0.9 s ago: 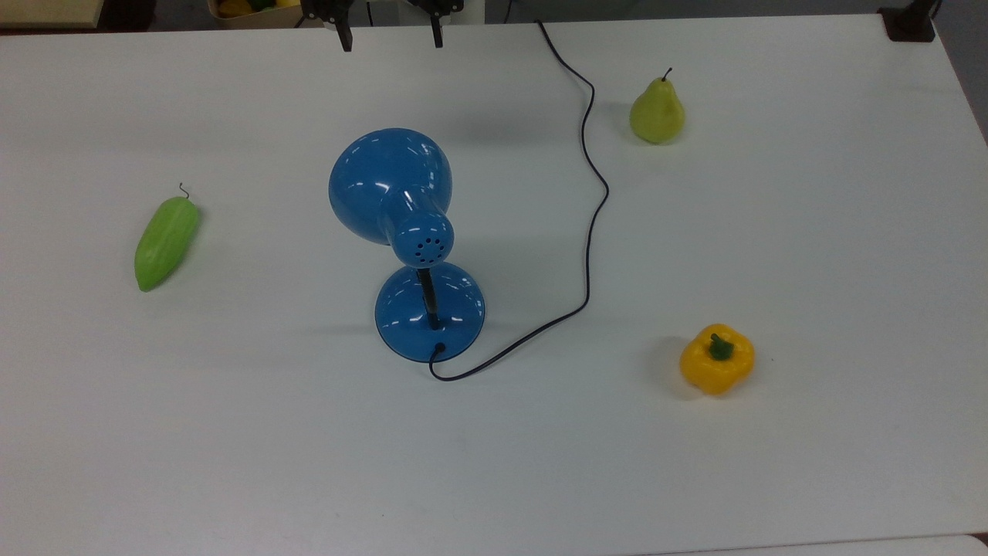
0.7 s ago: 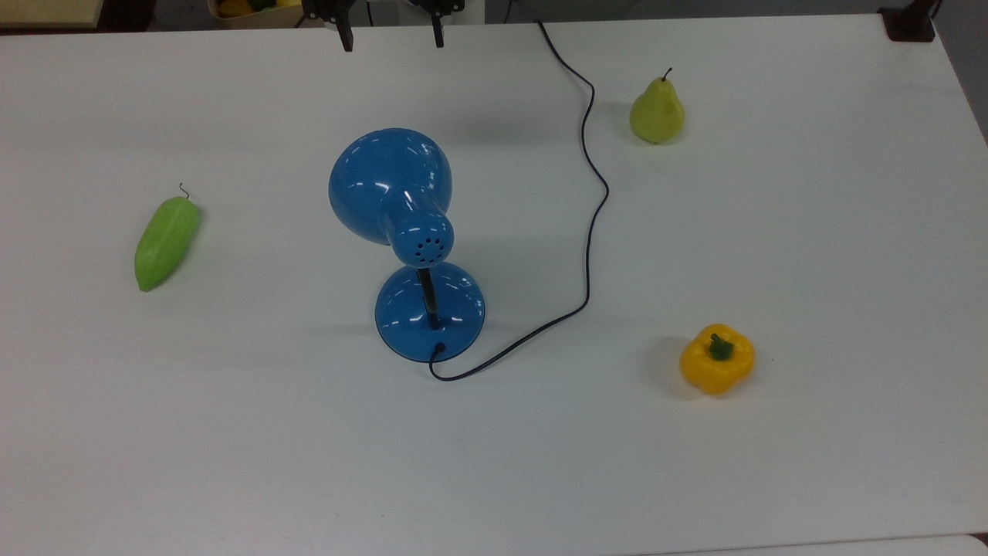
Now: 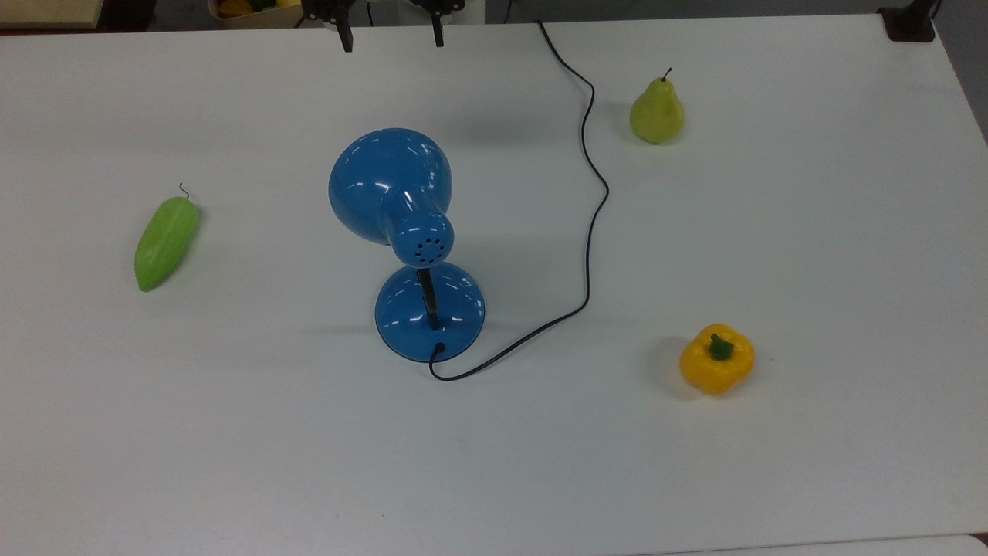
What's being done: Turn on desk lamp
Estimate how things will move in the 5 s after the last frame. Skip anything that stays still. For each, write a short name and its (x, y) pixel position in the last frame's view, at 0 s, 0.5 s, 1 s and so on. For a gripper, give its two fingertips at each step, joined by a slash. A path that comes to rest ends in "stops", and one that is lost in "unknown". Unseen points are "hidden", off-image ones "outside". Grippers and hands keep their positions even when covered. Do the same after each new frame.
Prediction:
gripper: (355, 49)/(433, 43) (384, 59)/(409, 57) (405, 69)/(406, 69) (412, 101)/(413, 101) (432, 152)/(433, 151) (436, 200)/(437, 200) (435, 245)/(436, 245) (432, 270)/(432, 270) (430, 283)/(431, 283) stops

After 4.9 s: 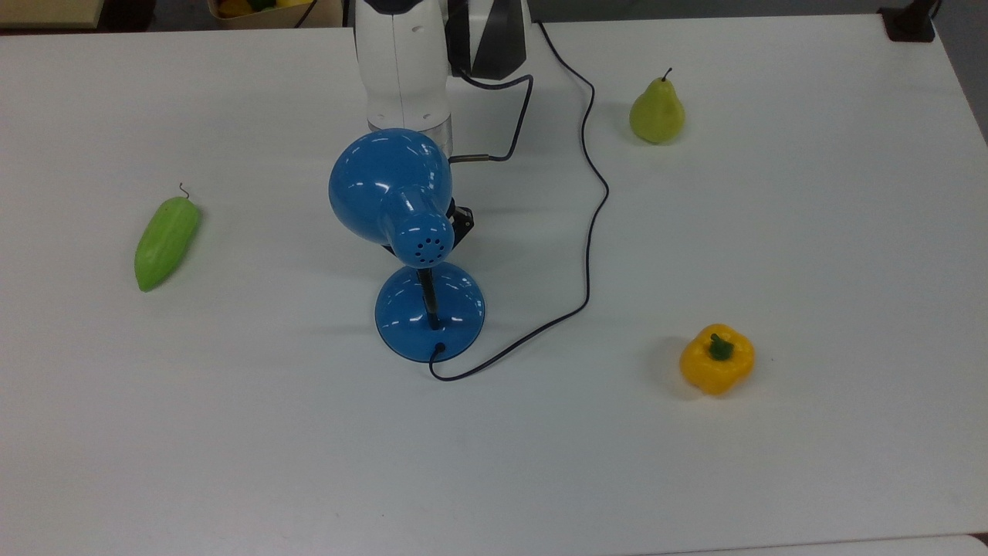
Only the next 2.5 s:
gripper: (430, 285)/(431, 285) (430, 287)/(430, 287) (428, 287)/(428, 287) (434, 218)/(439, 217) (424, 119)/(462, 114) (391, 16)/(468, 11)

